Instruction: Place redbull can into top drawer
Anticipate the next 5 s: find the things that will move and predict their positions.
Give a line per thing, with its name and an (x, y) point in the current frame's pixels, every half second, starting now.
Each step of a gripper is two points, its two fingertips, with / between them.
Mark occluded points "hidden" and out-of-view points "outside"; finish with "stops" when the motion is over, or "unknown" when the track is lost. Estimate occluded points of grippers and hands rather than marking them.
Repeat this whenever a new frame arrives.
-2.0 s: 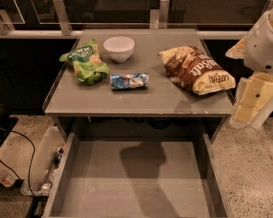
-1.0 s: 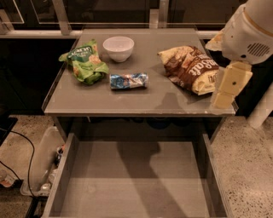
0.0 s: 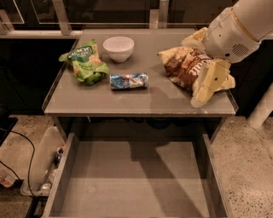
robot gripper: (195, 105)/(183, 43) (187, 105)/(172, 47) (178, 105)/(161, 52) (170, 103)/(152, 57) (160, 96)/(145, 55) (152, 91)/(147, 54) (145, 92)/(147, 57) (142, 95)/(144, 58) (149, 99)/(147, 60) (149, 99)/(145, 59) (144, 95)/(139, 56)

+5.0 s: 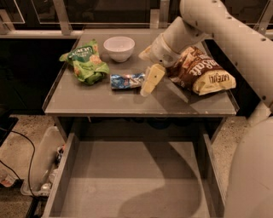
robot gripper: (144, 95)/(139, 56) (143, 92)/(139, 59) (139, 86)/(136, 68) (139, 84)/(136, 70) (138, 83)/(136, 72) (138, 83)/(136, 72) (138, 83)/(136, 72) (141, 90)/(138, 65) (144, 96)/(139, 57) (140, 92)/(137, 66) (138, 86)/(136, 72)

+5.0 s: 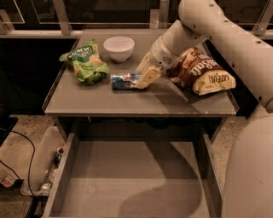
blue and silver Red Bull can: (131, 81) (131, 82) (134, 83) (142, 91) (156, 102) (166, 119) (171, 143) (168, 151) (169, 147) (165, 154) (161, 157)
robot gripper: (138, 86)/(136, 72) (139, 87)/(137, 73) (142, 89)/(139, 75) (151, 96)/(149, 80) (166, 109)/(163, 90) (177, 127)/(176, 106) (180, 153)/(181, 131) (174, 162)/(179, 141) (175, 159)/(180, 138) (170, 164)/(175, 145) (165, 167)/(170, 149)

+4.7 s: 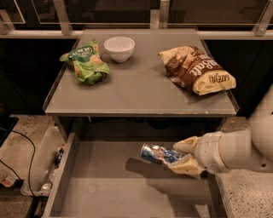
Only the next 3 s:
blue and silver Red Bull can: (163, 156) (159, 158) (155, 161) stops
robot gripper: (168, 166)/(174, 147) (163, 168)/(169, 150) (158, 170)/(164, 153) (157, 171)/(162, 154) (157, 171)/(163, 153) (157, 181)/(169, 146) (157, 189)/(174, 139)

